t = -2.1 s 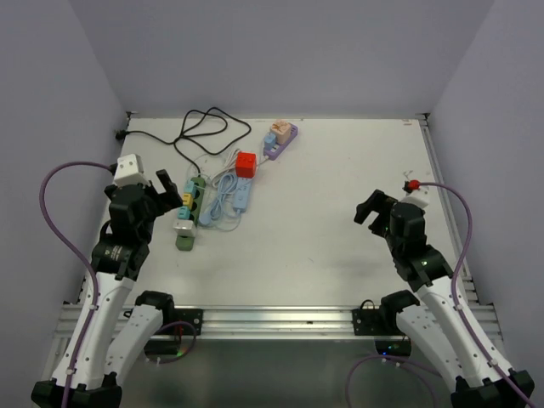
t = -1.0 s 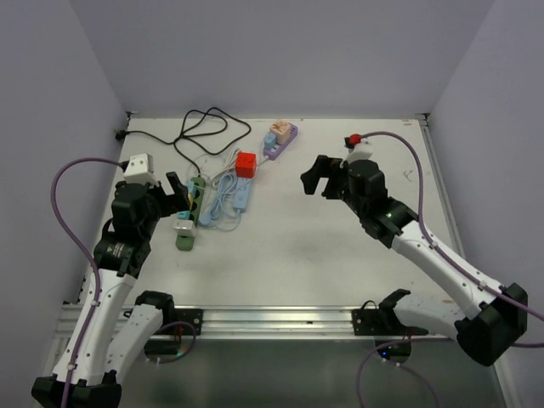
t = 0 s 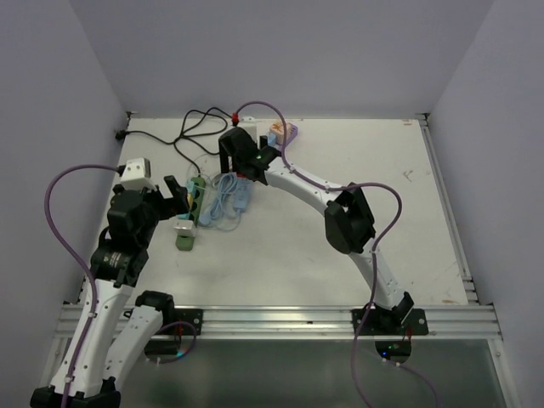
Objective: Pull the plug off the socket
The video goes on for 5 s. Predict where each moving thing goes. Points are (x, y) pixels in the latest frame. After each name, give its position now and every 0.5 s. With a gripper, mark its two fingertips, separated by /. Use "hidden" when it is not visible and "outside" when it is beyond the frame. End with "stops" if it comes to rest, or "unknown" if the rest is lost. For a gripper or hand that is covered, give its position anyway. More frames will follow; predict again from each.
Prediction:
light blue power strip: (243, 186) (243, 186) (243, 186) (242, 187) (238, 190) (233, 191) (232, 191) (232, 191) (228, 191) (228, 188) (236, 186)
robot's left gripper: (153, 193)/(185, 189) (154, 193)/(186, 189) (154, 193)/(187, 189) (153, 193)/(186, 189) (154, 193)/(186, 189) (156, 194)/(188, 190) (162, 196)/(194, 192) (195, 201)/(217, 199) (215, 196)/(230, 196) (225, 188)/(231, 189) (236, 189)/(243, 189)
robot's right gripper: (229, 163)/(256, 161) (233, 157)/(259, 158) (234, 162)/(256, 163) (236, 165)/(255, 166) (233, 168)/(250, 171) (231, 169)/(246, 169) (238, 169)/(254, 169) (232, 169)/(246, 170) (232, 173)/(244, 174) (233, 170)/(244, 171) (244, 170)/(257, 171)

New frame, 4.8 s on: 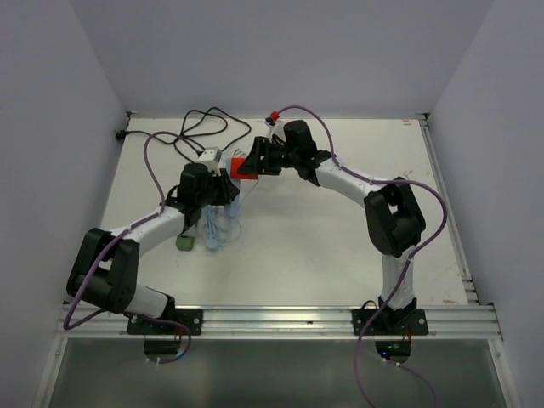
red cube plug: (245, 168) (260, 165) (269, 162) (297, 161) (336, 167) hidden hidden hidden (360, 163) hidden hidden
light blue power strip: (231, 187) (246, 183) (231, 183) (232, 184) stops
robot's left gripper: (230, 190)/(237, 190) (244, 185)/(251, 185) (229, 187)/(236, 185) (226, 181)/(239, 179) (222, 169)/(246, 166) (202, 139)/(231, 136) (175, 159)/(207, 155) (164, 167)/(197, 162) stops
robot's right gripper: (238, 171)/(250, 172) (254, 165)/(266, 167) (264, 163)/(275, 166) (292, 162)/(303, 166) (331, 166)/(346, 171) (350, 158)/(367, 162) (352, 158)/(369, 161) (350, 158)/(370, 162) (346, 153)/(372, 157) (315, 147)/(340, 148) (284, 128)/(308, 133)

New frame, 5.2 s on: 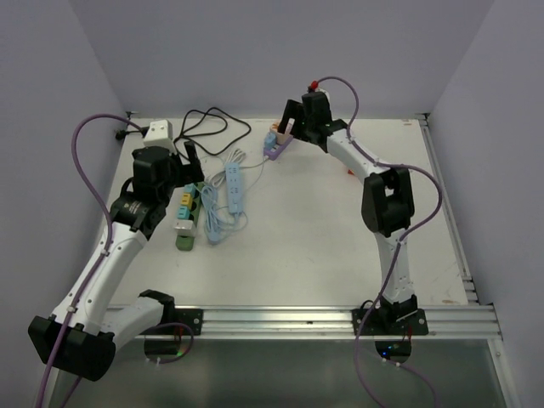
light blue power strip: (235, 188) (235, 188) (235, 188) (235, 188) (239, 191) (243, 197) (245, 204) stops
purple power strip: (280, 142) (280, 142) (280, 142) (281, 143) (285, 156) (284, 168) (278, 178) (283, 181) (288, 183) stops
peach cube plug: (280, 131) (280, 131) (280, 131) (282, 133) (289, 147) (290, 163) (287, 176) (291, 178) (296, 181) (298, 180) hidden
small blue charger plug: (269, 140) (269, 140) (269, 140) (272, 142) (280, 157) (281, 175) (277, 191) (281, 192) (285, 192) (286, 191) hidden
robot's left gripper: (166, 166)/(199, 162) (172, 166)/(204, 163) (176, 166)/(208, 164) (177, 164)/(209, 163) (177, 164)/(208, 163) (184, 168)/(215, 167) (219, 182)/(244, 185) (247, 188)/(263, 192) (266, 181)/(284, 188) (267, 185)/(286, 198) (276, 190)/(290, 203)
robot's right gripper: (280, 128)/(303, 136) (273, 125)/(293, 135) (268, 125)/(288, 136) (272, 128)/(287, 137) (282, 138)/(297, 147) (285, 167)/(297, 174) (282, 179)/(292, 183) (287, 181)/(297, 186) (293, 181)/(302, 189) stops

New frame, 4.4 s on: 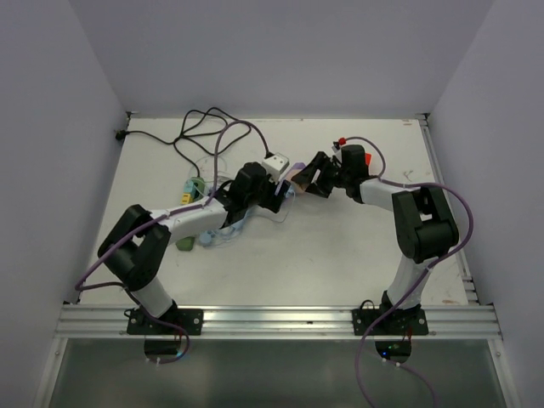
small blue charger plug: (286, 191) hidden hidden hidden hidden hidden hidden hidden (261, 218) stops
robot's left gripper: (266, 186)/(284, 198) (274, 191)/(290, 204) (285, 189)/(290, 194) (287, 188)/(293, 192) (291, 178)/(297, 183) (272, 201)/(278, 205) (250, 216)/(268, 225) (239, 211)/(265, 224) (224, 170)/(258, 179) (206, 182)/(240, 191) (208, 183)/(241, 192)
robot's right gripper: (293, 180)/(304, 189) (293, 181)/(304, 189) (295, 179)/(305, 189) (295, 178)/(308, 187) (294, 174)/(309, 185) (294, 173)/(312, 185) (293, 167)/(313, 180) (292, 164)/(314, 175) (285, 172)/(309, 180) (281, 171)/(306, 178) (281, 169)/(300, 172)

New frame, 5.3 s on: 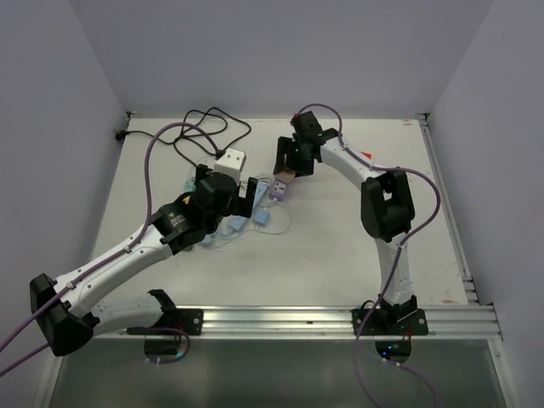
light blue power strip: (249, 206) (249, 206) (243, 205) (239, 204) (239, 204) (239, 204) (228, 199) stops
purple power strip: (282, 181) (275, 168) (270, 168) (268, 167) (270, 165) (273, 165) (245, 168) (250, 164) (263, 172) (274, 181) (278, 183)
peach cube plug: (286, 173) (284, 165) (280, 165) (278, 166) (280, 166) (282, 167) (295, 158) (301, 161) (303, 166) (310, 170) (330, 172)
robot's left gripper: (217, 186)/(250, 195) (244, 197)/(272, 204) (253, 193)/(276, 199) (259, 185)/(270, 187) (260, 183)/(269, 184) (262, 183)/(271, 183) (239, 185)/(247, 185) (244, 182)/(253, 182) (255, 185)/(263, 186) (256, 194)/(272, 196) (248, 187)/(273, 191)
robot's right gripper: (275, 173)/(293, 175) (274, 167)/(288, 170) (269, 170)/(281, 172) (269, 171)/(279, 173) (271, 171)/(282, 173) (276, 173)/(287, 174) (291, 165)/(301, 166) (294, 168)/(305, 170) (297, 173)/(308, 176) (300, 175)/(311, 178) (313, 173)/(325, 178)

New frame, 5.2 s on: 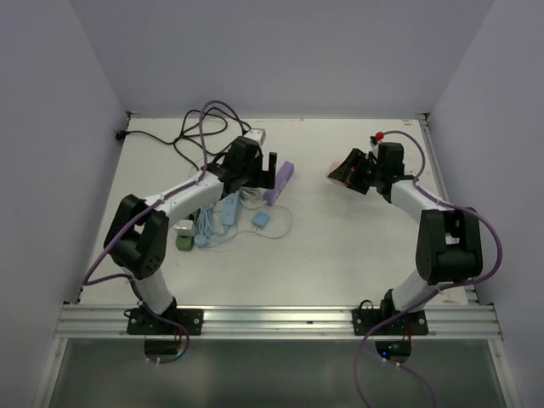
peach cube plug: (338, 173) (357, 189) (360, 192) (362, 194) (364, 196) (364, 196) (364, 196) (364, 196) (364, 196) (364, 196) hidden
robot's left gripper: (247, 177)/(274, 180) (227, 153)/(257, 157) (198, 178)/(230, 184) (197, 178)/(228, 184) (192, 178)/(224, 183) (182, 198)/(213, 198) (167, 217)/(198, 214) (171, 223)/(201, 221) (177, 223)/(197, 223) (179, 217)/(197, 217) (174, 214)/(192, 212)
robot's right gripper: (330, 176)/(343, 183) (349, 185)/(360, 196) (348, 183)/(360, 198) (354, 188)/(367, 206) (360, 187)/(377, 205) (342, 193)/(361, 206) (334, 198)/(353, 209) (334, 197)/(352, 208) (334, 197)/(352, 208) (333, 197)/(351, 207) (319, 205)/(336, 210)

